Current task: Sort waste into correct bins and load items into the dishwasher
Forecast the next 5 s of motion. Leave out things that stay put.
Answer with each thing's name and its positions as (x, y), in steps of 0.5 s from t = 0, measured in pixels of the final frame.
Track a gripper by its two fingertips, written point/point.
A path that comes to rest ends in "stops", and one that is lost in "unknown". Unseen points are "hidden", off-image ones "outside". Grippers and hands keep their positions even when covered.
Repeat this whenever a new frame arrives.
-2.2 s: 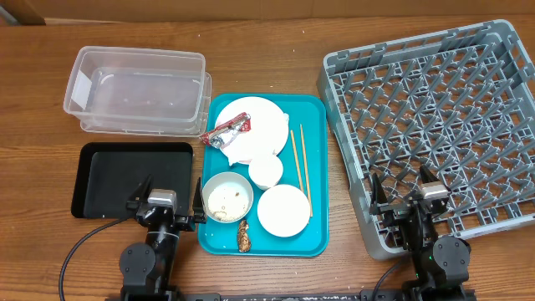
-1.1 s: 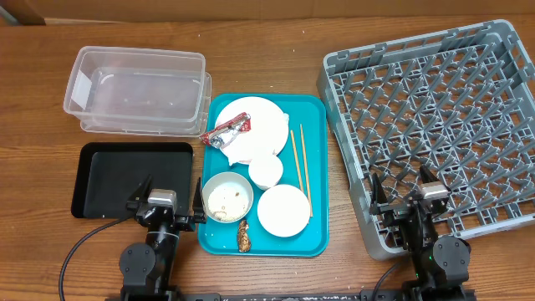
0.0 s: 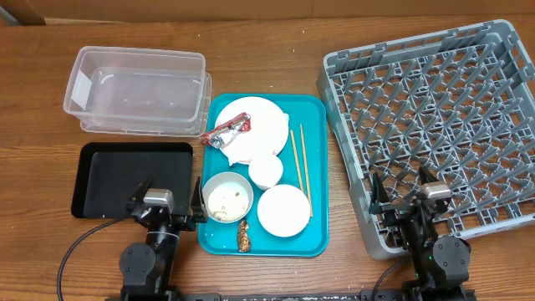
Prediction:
red and silver wrapper: (226, 130) (226, 130) (226, 130) (226, 130) (226, 130) hidden hidden hidden (181, 99) stops
large white napkin: (253, 134) (253, 134) (253, 134) (253, 134) (253, 134) (253, 134) (253, 134) (253, 134) (253, 134) (255, 134) (235, 113)
robot's left gripper: (154, 176)/(199, 179) (152, 176)/(196, 177) (164, 164)/(208, 164) (179, 116)/(222, 125) (212, 128)/(244, 143) (223, 136)/(223, 136) (202, 72)/(202, 72) (188, 79)/(214, 81) (247, 122)/(277, 130) (251, 140)/(261, 142) (244, 118)/(244, 118)
robot's right gripper: (376, 174)/(419, 168) (394, 171)/(440, 171) (388, 172)/(435, 175) stops

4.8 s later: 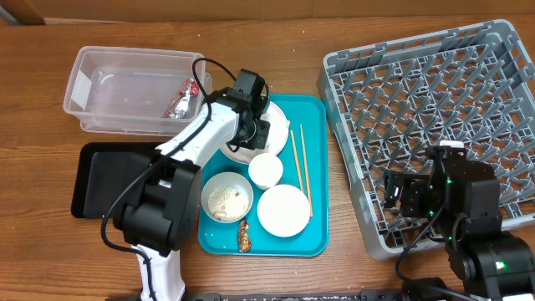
large white napkin: (257, 135) (201, 79) (175, 107) hidden (175, 107) stops
small white napkin: hidden (260, 134) (260, 134) (260, 134) hidden (248, 90) (192, 73) (182, 95) hidden (182, 95) hidden
white cup: (266, 171) (266, 171) (266, 171) (266, 171) (266, 171) (266, 171) (266, 171) (266, 171) (266, 171) (270, 168) (282, 159)
robot's left gripper: (254, 140)/(254, 140) (197, 78)/(197, 78) (161, 75)/(192, 72) (226, 90)/(260, 95) (247, 132)/(269, 136) (247, 122)/(247, 122) (155, 86)/(168, 84) (183, 120)/(208, 117) (226, 150)/(252, 153) (247, 163)/(264, 166) (256, 133)/(256, 133)

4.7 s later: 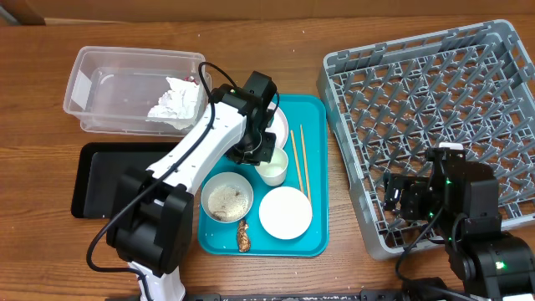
white cup: (272, 167) (292, 152) (312, 137) (330, 123) (328, 125) (326, 127) (354, 131) (463, 112) (494, 143) (502, 172) (501, 175)
robot's left gripper: (257, 161)/(257, 161) (268, 114)/(268, 114) (303, 112)/(303, 112) (315, 119)/(315, 119) (316, 119)/(316, 119) (315, 119)/(317, 119) (271, 131)/(278, 132) (188, 120)/(198, 119) (170, 118)/(182, 116) stops
robot's right gripper: (386, 177)/(432, 180) (397, 162)/(444, 171) (330, 156)/(356, 138) (322, 148)/(340, 120) (325, 148)/(336, 126) (326, 148)/(335, 128) (336, 156)/(353, 149) (456, 124)/(485, 137) (509, 153)/(528, 176) (487, 152)/(514, 188) (480, 132)/(502, 167)

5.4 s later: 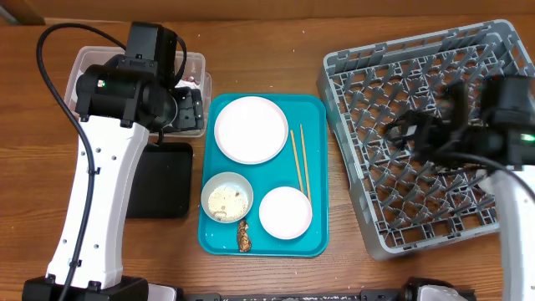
pale pink bowl: (285, 212) (285, 212) (285, 212) (294, 183) (355, 107) (438, 34) hidden hidden (497, 99) hidden (486, 99)
robot's left gripper: (156, 122)/(196, 116) (155, 123)/(196, 118) (155, 123)/(196, 118) (155, 123)/(196, 118) (156, 123)/(196, 118) (156, 122)/(196, 117) (157, 123)/(197, 117) (157, 123)/(197, 117) (155, 123)/(199, 117) (153, 126)/(201, 119) (174, 145)/(217, 139)
robot's right gripper: (379, 134)/(413, 146) (296, 188)/(333, 183) (300, 210)/(322, 207) (312, 208)/(312, 208) (385, 92)/(386, 92) (532, 59)/(532, 59) outside outside (485, 112)/(510, 120) (398, 105)/(432, 118) (358, 133)/(396, 138)

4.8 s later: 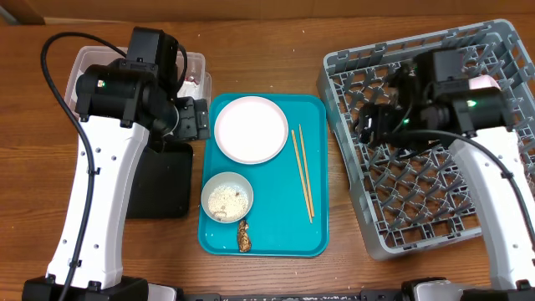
light grey bowl: (227, 197) (227, 197) (227, 197) (227, 197) (227, 197) (224, 194) (213, 176) (178, 163) (163, 167) (145, 162) (136, 157)
white rice: (227, 202) (227, 202) (227, 202) (227, 202) (227, 202) (224, 199) (213, 182) (176, 171) (154, 180) (140, 186) (135, 189)
robot's left gripper: (159, 136)/(204, 130) (210, 181)/(249, 178) (237, 206)/(257, 206) (246, 192)/(257, 192) (243, 199)/(253, 199) (247, 199)/(247, 199) (242, 172)/(243, 172) (196, 153)/(196, 153) (165, 159)/(166, 159) (142, 155)/(142, 155) (132, 155)/(132, 155)
robot's right gripper: (352, 131)/(388, 137) (362, 134)/(403, 139) stops

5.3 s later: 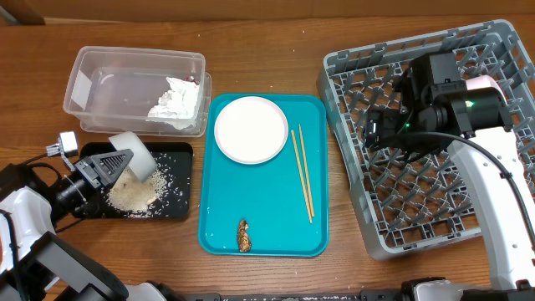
light grey bowl: (134, 156) (136, 153) (141, 156) (174, 160) (248, 164) (270, 184) (276, 186) stops
robot's left gripper: (131, 152)/(131, 152) (132, 151)/(132, 151) (132, 152)/(132, 152) (172, 152)/(172, 152) (276, 171)/(276, 171) (279, 187)/(297, 193) (234, 171)/(262, 172) (195, 170)/(234, 160) stops
robot's right gripper: (364, 136)/(405, 141) (364, 136)/(405, 141) (364, 136)/(405, 141) (364, 137)/(405, 142) (364, 139)/(406, 144) (364, 140)/(406, 145) (357, 134)/(396, 139) (310, 156)/(343, 154) (289, 183)/(313, 180) (300, 185)/(301, 185) (316, 164)/(316, 164)

